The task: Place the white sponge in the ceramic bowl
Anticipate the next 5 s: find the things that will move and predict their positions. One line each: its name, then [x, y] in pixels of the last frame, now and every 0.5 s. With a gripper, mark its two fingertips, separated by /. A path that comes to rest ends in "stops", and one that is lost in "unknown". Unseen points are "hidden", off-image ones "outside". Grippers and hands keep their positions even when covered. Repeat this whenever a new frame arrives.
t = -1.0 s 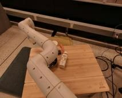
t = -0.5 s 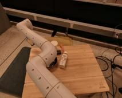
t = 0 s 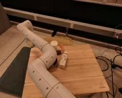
robot's right gripper: [32, 44]/[33, 44] [33, 45]/[33, 44] [35, 43]/[35, 43] [37, 45]/[38, 44] [39, 48]/[39, 48] [38, 49]/[38, 48] [30, 52]/[30, 51] [29, 52]/[29, 51] [32, 53]/[33, 52] [40, 60]/[40, 59] [50, 62]/[51, 61]

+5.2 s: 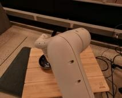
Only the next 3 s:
robot's right gripper: [52, 60]/[52, 60] [47, 58]/[48, 57] [45, 62]/[45, 61] [45, 63]/[46, 62] [45, 64]/[47, 62] [42, 66]/[49, 59] [41, 67]/[50, 58]

